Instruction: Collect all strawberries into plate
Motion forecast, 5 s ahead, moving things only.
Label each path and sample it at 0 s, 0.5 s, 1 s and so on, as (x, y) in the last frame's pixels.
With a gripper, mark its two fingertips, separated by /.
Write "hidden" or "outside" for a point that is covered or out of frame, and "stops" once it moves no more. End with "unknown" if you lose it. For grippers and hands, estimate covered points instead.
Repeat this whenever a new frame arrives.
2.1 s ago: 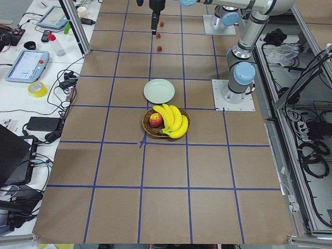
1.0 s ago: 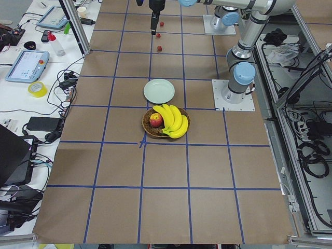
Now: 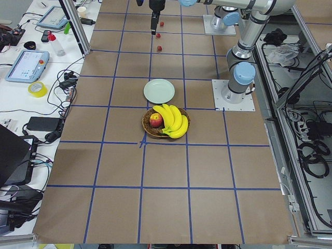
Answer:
red strawberry: (159, 48) (159, 48) (159, 48) (159, 48) (159, 49) (160, 52) (157, 58) (154, 65) stops
robot's left gripper: (153, 35)/(156, 25) (154, 35)/(156, 25) (154, 35)/(156, 25) (154, 35)/(156, 25) (154, 35)/(156, 25) (154, 35)/(156, 25) (154, 35)/(156, 25) (154, 35)/(156, 25) (154, 35)/(157, 24) (153, 39)/(155, 28) (145, 57)/(148, 47)
robot's right gripper: (151, 8)/(151, 1) (149, 25)/(150, 18) (155, 42)/(157, 34) (158, 51)/(160, 44) (159, 52)/(160, 49) (159, 54)/(159, 52) (159, 60)/(160, 59) (158, 58)/(160, 53) (156, 44)/(157, 37) (157, 37)/(158, 29) (157, 38)/(159, 31)

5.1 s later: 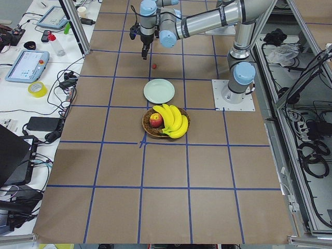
red strawberry: (154, 66) (154, 66) (154, 66) (153, 66) (152, 66) (148, 72) (148, 80) (151, 87) (156, 92) stops
robot's left gripper: (145, 60)/(148, 50) (146, 66)/(149, 56) (151, 71)/(154, 61) (153, 70)/(155, 63) (152, 69)/(153, 65) (147, 75)/(149, 71) (147, 85)/(150, 81) (151, 91)/(154, 86) (149, 89)/(153, 80) (151, 69)/(153, 59) (157, 56)/(158, 47)
robot's right gripper: (158, 39)/(159, 32) (159, 39)/(159, 36) (157, 39)/(158, 37) (160, 48)/(161, 46) (162, 52)/(163, 50) (162, 54)/(164, 50) (160, 50)/(162, 45) (158, 35)/(160, 29) (158, 24)/(158, 16) (161, 26)/(160, 20) (162, 28)/(161, 24)

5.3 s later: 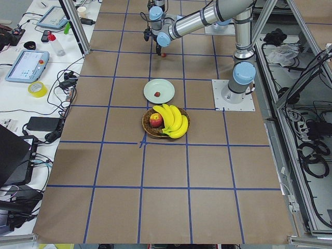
red strawberry: (163, 55) (163, 55) (163, 55) (161, 60) (157, 69) (153, 77) (153, 82) (153, 87) stops
robot's left gripper: (160, 56)/(161, 47) (163, 59)/(163, 51) (164, 59)/(164, 54) (163, 57)/(163, 54) (157, 64)/(157, 61) (154, 78)/(154, 75) (156, 89)/(157, 85) (154, 91)/(156, 82) (154, 83)/(156, 72) (158, 66)/(159, 56) (166, 61)/(166, 53)
robot's right gripper: (162, 27)/(161, 25) (159, 24)/(159, 22) (157, 23)/(157, 21) (158, 29)/(158, 26) (158, 37)/(159, 35) (162, 53)/(163, 51) (165, 61)/(166, 59) (163, 57)/(164, 51) (156, 34)/(157, 28) (151, 6)/(153, 1) outside

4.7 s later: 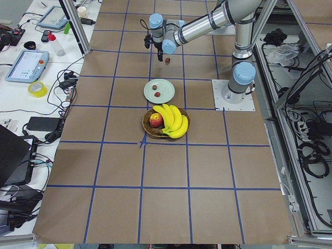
red strawberry: (168, 61) (168, 61) (168, 61) (164, 62) (156, 65) (151, 70) (155, 80) (158, 89) (159, 86) (160, 84) (160, 84)
robot's left gripper: (161, 62)/(162, 52) (167, 62)/(168, 54) (168, 65)/(169, 58) (168, 63)/(168, 60) (160, 64)/(160, 61) (149, 75)/(150, 72) (152, 87)/(153, 84) (157, 90)/(158, 85) (153, 86)/(155, 78) (152, 61)/(154, 52) (154, 37)/(156, 28)

